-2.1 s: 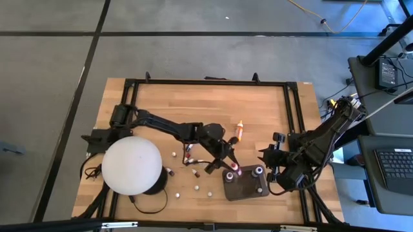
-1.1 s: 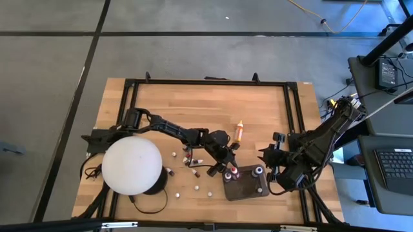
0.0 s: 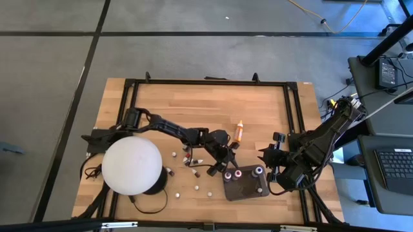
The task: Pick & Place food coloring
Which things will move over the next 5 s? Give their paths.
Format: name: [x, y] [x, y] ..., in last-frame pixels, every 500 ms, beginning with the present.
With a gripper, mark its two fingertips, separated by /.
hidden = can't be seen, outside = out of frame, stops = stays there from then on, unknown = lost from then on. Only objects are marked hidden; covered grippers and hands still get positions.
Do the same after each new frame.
robot's left gripper: [238, 169]/[234, 174] [238, 140]/[236, 146] [212, 121]/[210, 126] [195, 127]/[194, 132] [192, 134]/[191, 139] stops
robot's right gripper: [258, 156]/[259, 151] [259, 145]/[261, 141] [257, 126]/[259, 122] [244, 130]/[246, 126] [243, 128]/[245, 124] [244, 118]/[246, 115] [243, 115]/[246, 112] [238, 123]/[245, 120] [237, 124]/[244, 123] [237, 127]/[244, 126] [239, 127]/[243, 126]

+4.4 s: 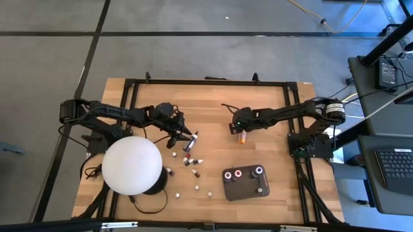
orange food coloring bottle: [243, 133] [244, 132] [244, 130] [240, 119] [248, 120] [248, 120] [241, 118] [236, 117] [235, 117] [232, 116] [228, 114]
robot's right gripper: [237, 127]/[244, 126] [239, 127]/[244, 126] [239, 127]/[242, 125] [233, 110]/[237, 107] [243, 115]/[246, 112] [242, 114]/[246, 112] [232, 111]/[236, 108] [231, 112]/[235, 109] [231, 112]/[236, 109] [227, 113]/[231, 110] [230, 115]/[234, 111]

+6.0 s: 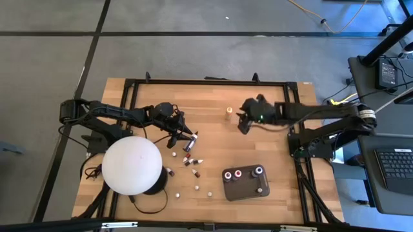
orange food coloring bottle: [228, 114] hidden hidden hidden hidden hidden [246, 146] [246, 171] hidden hidden hidden
robot's right gripper: [236, 114]/[239, 109] [237, 103]/[242, 94] [227, 109]/[231, 102] [227, 113]/[230, 105] [228, 112]/[229, 108] [231, 112]/[232, 108] [248, 145]/[249, 140] [249, 170]/[251, 164] [248, 173]/[250, 167] [251, 171]/[253, 164] [252, 170]/[254, 163]

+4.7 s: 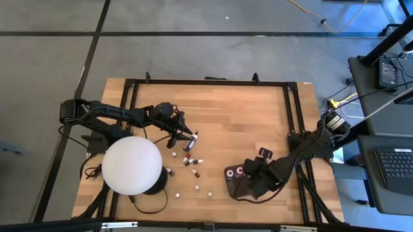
robot's left gripper: [193, 135]/[191, 140] [193, 135]/[191, 140] [193, 135]/[192, 140] [194, 134]/[193, 139] [196, 132]/[195, 136] [196, 132]/[195, 136] [196, 132]/[195, 138] [197, 134]/[195, 141] [187, 141]/[186, 150] [180, 148]/[178, 157] [175, 149]/[174, 158]
robot's right gripper: [251, 171]/[253, 164] [254, 168]/[256, 161] [256, 159]/[256, 151] [258, 146]/[257, 138] [259, 147]/[259, 139] [257, 143]/[258, 135] stops

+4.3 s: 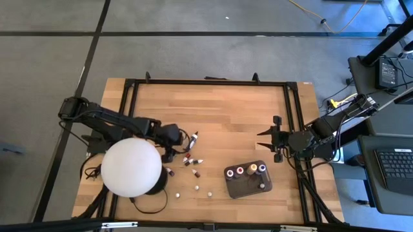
robot's left gripper: [181, 145]/[179, 154] [176, 148]/[175, 157] [175, 151]/[174, 157] [180, 153]/[180, 156] [197, 144]/[197, 147] [220, 137]/[219, 140] [222, 143]/[221, 146] [223, 143]/[221, 147] [223, 143]/[221, 147] [223, 135]/[222, 141] [216, 129]/[215, 135]
robot's right gripper: [257, 143]/[257, 135] [257, 143]/[257, 135] [257, 143]/[257, 135] [257, 143]/[257, 135] [257, 143]/[257, 135] [257, 143]/[257, 135] [257, 143]/[257, 135] [257, 143]/[257, 135] [257, 143]/[257, 135] [255, 144]/[255, 136] [237, 144]/[236, 137]

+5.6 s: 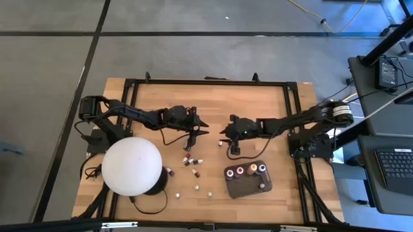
robot's right gripper: [220, 140]/[220, 134] [220, 142]/[220, 136] [218, 142]/[218, 136] [221, 146]/[221, 139] [221, 145]/[220, 139] [220, 145]/[219, 139] [220, 144]/[220, 140] [223, 145]/[223, 143] [247, 165]/[247, 162] [254, 184]/[254, 181] [253, 189]/[254, 186]

